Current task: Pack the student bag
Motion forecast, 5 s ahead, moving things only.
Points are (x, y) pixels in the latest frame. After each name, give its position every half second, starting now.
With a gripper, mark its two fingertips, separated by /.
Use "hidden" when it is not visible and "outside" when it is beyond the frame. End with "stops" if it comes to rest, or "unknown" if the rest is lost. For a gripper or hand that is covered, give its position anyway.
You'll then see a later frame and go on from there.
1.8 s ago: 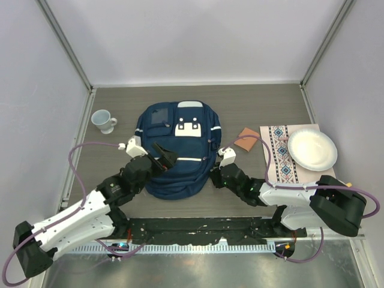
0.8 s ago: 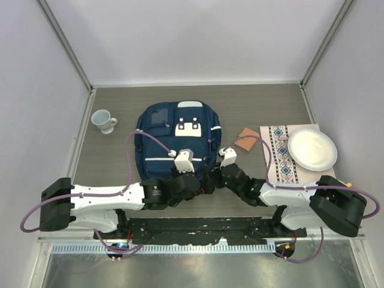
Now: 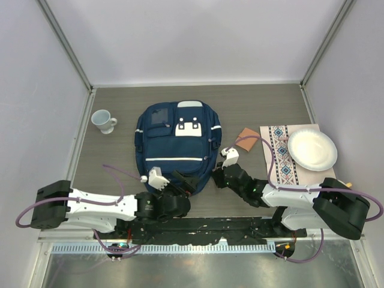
robot's left gripper: (184, 188)/(197, 177) (181, 182)/(190, 171) (180, 178)/(181, 178) (163, 180)/(163, 180) (167, 179)/(167, 179) (164, 179)/(164, 179) (165, 181)/(174, 177) (174, 178)/(194, 175) (164, 181)/(184, 177) (161, 186)/(181, 182) (153, 178)/(168, 173)
robot's right gripper: (213, 173)/(214, 173) (212, 173)/(214, 173) (212, 173)/(213, 172) (211, 167)/(212, 167) (217, 162)/(218, 162) (224, 160)/(232, 161) (229, 158)/(240, 161) (229, 158)/(241, 161) (225, 157)/(238, 160) (220, 133)/(231, 138) (220, 141)/(220, 142)

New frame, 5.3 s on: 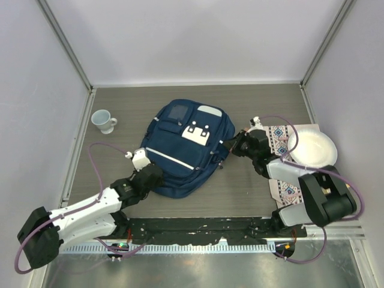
robot's left gripper: (156, 177)/(162, 174) (145, 164)/(148, 163) (141, 164)/(157, 158) (138, 162)/(155, 153) (151, 177)/(167, 170) (155, 180)/(169, 173) (156, 178)/(170, 172) (153, 160)/(173, 154) (162, 152)/(182, 148) (163, 152)/(182, 148) (163, 155)/(182, 151)
robot's right gripper: (223, 144)/(223, 144) (215, 161)/(215, 161) (208, 172)/(220, 171) (213, 166)/(227, 164) (207, 161)/(220, 159) (206, 153)/(218, 152) (199, 158)/(211, 155) (197, 156)/(210, 153) (211, 139)/(226, 140) (209, 134)/(225, 135) (200, 129)/(216, 127)

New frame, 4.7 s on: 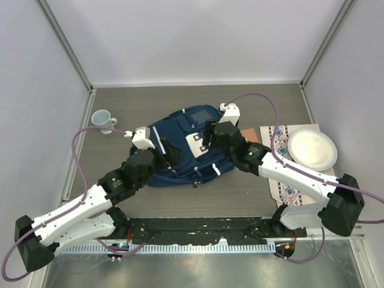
robot's left gripper: (162, 152)/(181, 149) (165, 159)/(183, 156) (173, 173)/(191, 171) (178, 177)/(196, 174) (173, 180)/(189, 174) (174, 180)/(188, 175) (176, 175)/(184, 172) (179, 175)/(181, 174) (178, 175)/(182, 174) (181, 175)/(181, 175) (182, 175)/(182, 175)
robot's right gripper: (204, 133)/(220, 132) (197, 141)/(212, 138) (199, 148)/(213, 146) (198, 151)/(210, 149) (198, 153)/(210, 152) (198, 153)/(210, 152) (198, 154)/(210, 153) (198, 154)/(209, 153) (198, 154)/(209, 154) (198, 155)/(209, 154) (194, 159)/(203, 159)

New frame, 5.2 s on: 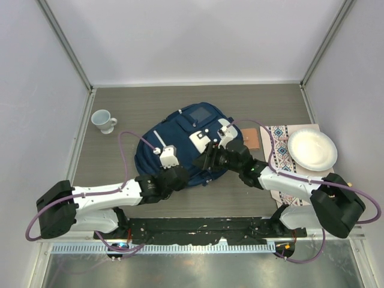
navy blue backpack: (188, 146) (189, 145) (184, 144) (179, 142) (177, 143) (178, 145) (179, 146) (179, 147) (179, 146) (176, 144) (176, 143)
robot's left gripper: (186, 174)/(186, 174) (189, 175)/(189, 175) (186, 176)/(186, 176) (185, 172)/(185, 172) (177, 175)/(177, 174) (187, 172)/(187, 172) (192, 176)/(192, 176) (194, 176)/(195, 176) (193, 176)/(194, 176) (175, 173)/(175, 173) (177, 173)/(177, 173)
robot's right gripper: (192, 163)/(200, 163) (194, 162)/(195, 162) (189, 160)/(189, 160) (193, 153)/(193, 153) (193, 150)/(193, 150) (196, 145)/(197, 145) (204, 142)/(213, 144) (194, 154)/(201, 156) (199, 154)/(200, 154) (200, 147)/(200, 147) (204, 136)/(215, 138)

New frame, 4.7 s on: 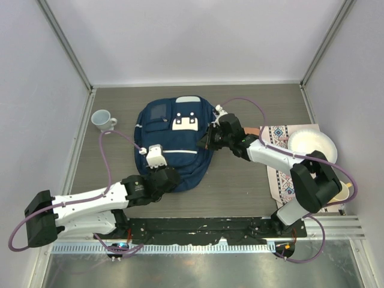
robot's left gripper: (171, 171)/(171, 171) (181, 174)/(182, 174) (192, 171)/(192, 171) (189, 169)/(189, 169) (190, 169)/(190, 169) (191, 169)/(191, 169) (180, 171)/(180, 171) (175, 171)/(188, 172) (190, 169)/(204, 171) (186, 166)/(201, 168) (192, 164)/(199, 165)
robot's right gripper: (199, 144)/(199, 144) (210, 144)/(220, 146) (205, 151)/(212, 153) (201, 155)/(210, 157) (204, 157)/(213, 160) (205, 156)/(206, 157) (212, 145)/(212, 145) (212, 142)/(213, 142) (210, 144)/(210, 144) stops

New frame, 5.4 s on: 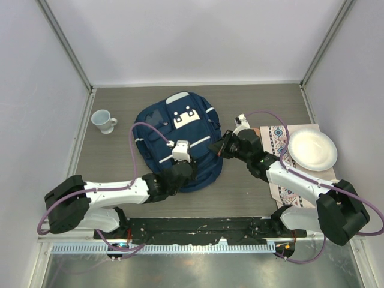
robot's left gripper: (192, 163)/(196, 164) (192, 165)/(192, 165) (173, 172)/(174, 172) (187, 169)/(187, 169) (194, 169)/(194, 169) (195, 168)/(196, 168) (175, 168)/(175, 168) (167, 163)/(167, 163) (149, 165)/(167, 160) (147, 166)/(166, 161) (156, 166)/(175, 162)
robot's right gripper: (209, 147)/(209, 147) (209, 147)/(209, 147) (207, 143)/(207, 143) (208, 144)/(216, 146) (200, 156)/(207, 159) (200, 154)/(200, 154) (202, 152)/(202, 152) (200, 153)/(200, 153) (197, 158)/(197, 158) (203, 156)/(215, 155) (245, 134)/(260, 142)

